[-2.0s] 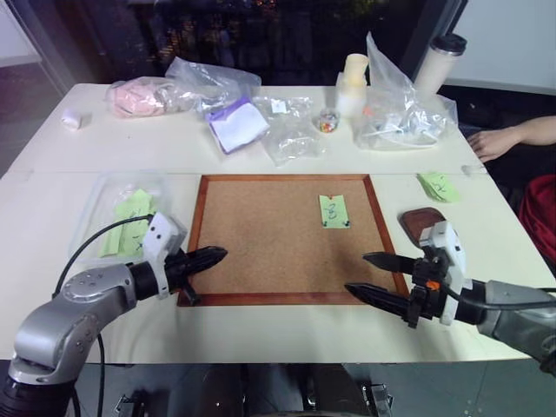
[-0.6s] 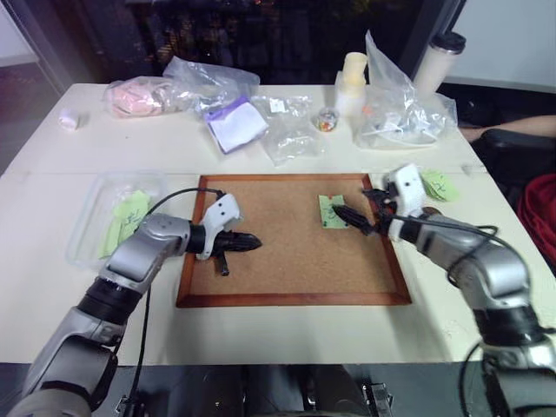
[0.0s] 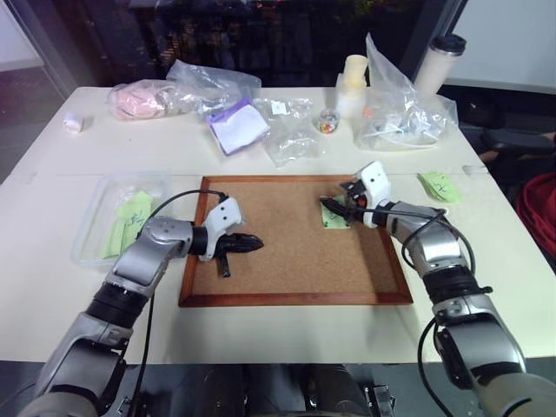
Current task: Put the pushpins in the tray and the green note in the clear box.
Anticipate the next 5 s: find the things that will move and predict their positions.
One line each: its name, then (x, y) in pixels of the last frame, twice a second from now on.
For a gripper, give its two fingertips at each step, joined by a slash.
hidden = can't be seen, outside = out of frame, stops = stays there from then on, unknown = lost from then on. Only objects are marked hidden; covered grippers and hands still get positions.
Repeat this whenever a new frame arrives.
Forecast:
red pushpin: (331, 198) (330, 196) (374, 202) (419, 207) (432, 224) (436, 230) stops
right gripper: (320, 200)/(340, 184) (326, 196)/(332, 194) (371, 202)/(376, 199) (417, 208)/(420, 204) (421, 221)/(436, 218) (410, 226)/(444, 220) (396, 229)/(427, 222) (369, 225)/(387, 220) (341, 222)/(347, 218) (344, 222)/(348, 218) (336, 228)/(362, 215)

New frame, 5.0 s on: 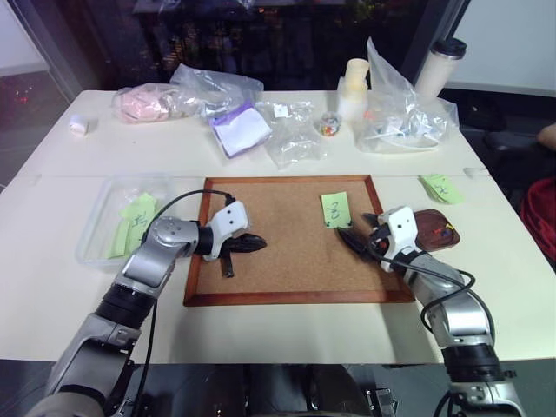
blue pushpin: (350, 223) (361, 214) (374, 203) (417, 194) (422, 217) (424, 226) stops
dark green pushpin: (328, 224) (328, 224) (328, 224) (328, 224) (328, 224) (328, 224) (328, 224) (327, 224) (326, 224) (323, 221) (320, 207)
green note: (336, 210) (336, 210) (336, 210) (335, 210) (335, 210) (335, 210) (335, 210) (335, 210) (335, 211) (335, 209) (332, 195)
right gripper: (336, 228)/(362, 215) (351, 218)/(370, 207) (369, 205)/(379, 198) (414, 195)/(419, 191) (416, 215)/(440, 213) (417, 211)/(455, 209) (378, 206)/(413, 196) (310, 227)/(336, 208) (309, 234)/(324, 221) (320, 222)/(324, 219) (316, 208)/(320, 203)

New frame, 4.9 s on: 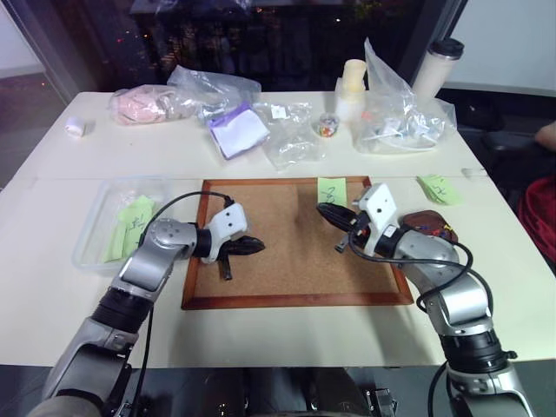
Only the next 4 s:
dark green pushpin: (320, 207) (319, 207) (316, 205) (314, 202) (310, 199) (335, 185) (420, 211) (436, 224) (436, 227)
green note: (332, 195) (331, 192) (329, 188) (327, 185) (322, 183) (316, 194) (316, 202) (318, 214) (308, 200)
left gripper: (265, 248)/(263, 245) (286, 195)/(273, 187) (316, 181)/(304, 177) (341, 182)/(335, 182) (332, 182)/(329, 182) (324, 191)/(321, 191) (329, 202)/(326, 200) (332, 216)/(329, 213) (320, 199)/(317, 197)
right gripper: (316, 208)/(320, 203) (316, 208)/(319, 204) (312, 206)/(316, 202) (310, 203)/(314, 200) (307, 199)/(311, 195) (332, 186)/(336, 182) (418, 212)/(422, 208) (422, 221)/(442, 214) (416, 217)/(447, 211)

